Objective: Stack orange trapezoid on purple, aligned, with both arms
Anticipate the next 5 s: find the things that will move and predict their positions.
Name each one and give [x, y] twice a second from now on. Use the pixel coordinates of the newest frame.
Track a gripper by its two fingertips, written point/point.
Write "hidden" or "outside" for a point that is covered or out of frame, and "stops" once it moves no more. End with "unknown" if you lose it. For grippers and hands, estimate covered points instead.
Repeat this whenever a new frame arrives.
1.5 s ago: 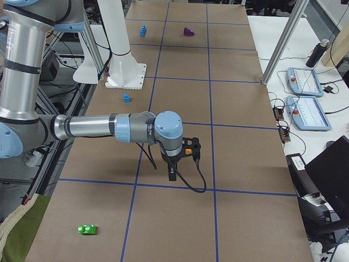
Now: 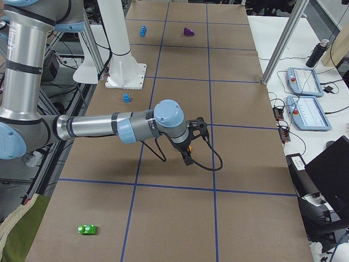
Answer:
purple trapezoid block: [189, 32] [189, 32] [189, 32] [189, 32] [189, 32] [189, 32] [189, 32] [189, 32] [189, 35] [188, 41] [185, 58]
robot's left gripper: outside outside/[193, 1] [194, 10]/[191, 14] [192, 22]/[190, 26] [190, 27]/[188, 32] [189, 29]/[187, 34] [188, 31]/[187, 34] [187, 32]/[187, 34] [188, 31]/[187, 33] [186, 42]/[186, 44] [182, 61]/[182, 63]

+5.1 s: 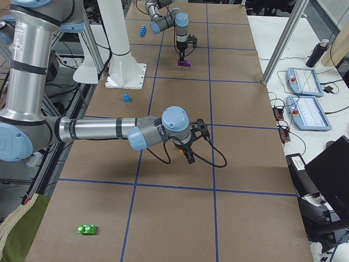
purple trapezoid block: [184, 63] [186, 71] [187, 77] stops
robot's left gripper: [182, 65]/[182, 67] [185, 74]/[185, 77] [184, 76]/[184, 79] [183, 76]/[183, 79] [183, 76]/[183, 79] [184, 73]/[183, 79] [187, 58]/[185, 64] [192, 33]/[187, 39] [199, 14]/[193, 19] [199, 11]/[193, 16] [199, 11]/[193, 16]
robot's right gripper: [184, 142]/[191, 159] [184, 142]/[191, 159] [184, 142]/[191, 159] [184, 142]/[191, 159] [184, 142]/[191, 159] [184, 142]/[191, 159] [184, 139]/[190, 156] [184, 130]/[188, 145] [186, 131]/[188, 145] [189, 138]/[189, 151] [187, 140]/[187, 152]

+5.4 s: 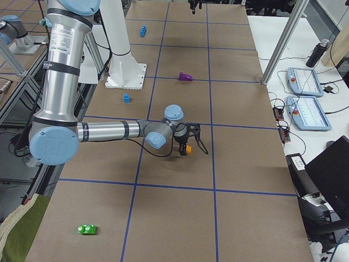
orange trapezoid block: [185, 149] [185, 148] [185, 146] [190, 132] [193, 108] [189, 88] [184, 69] [184, 67] [184, 69] stops
robot's left gripper: [199, 11]/[193, 16] [199, 11]/[193, 16] [199, 11]/[193, 16] [200, 7]/[195, 13] outside/[196, 5] outside outside stops
robot's right gripper: [186, 144]/[185, 155] [186, 146]/[185, 153] [185, 146]/[185, 151] [188, 132]/[188, 137] [196, 102]/[196, 107] [191, 76]/[191, 80] [184, 65]/[184, 68] [184, 66]/[184, 69] [185, 68]/[185, 71] stops

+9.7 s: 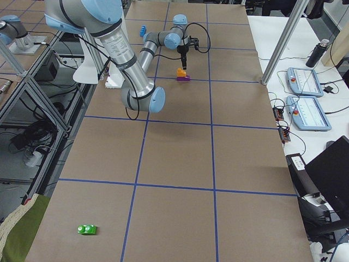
robot's right gripper: [184, 61]/[185, 70] [194, 60]/[196, 70] [206, 79]/[210, 90] [204, 116]/[209, 129] [192, 142]/[195, 157] [182, 155]/[183, 172] [177, 159]/[178, 177] stops

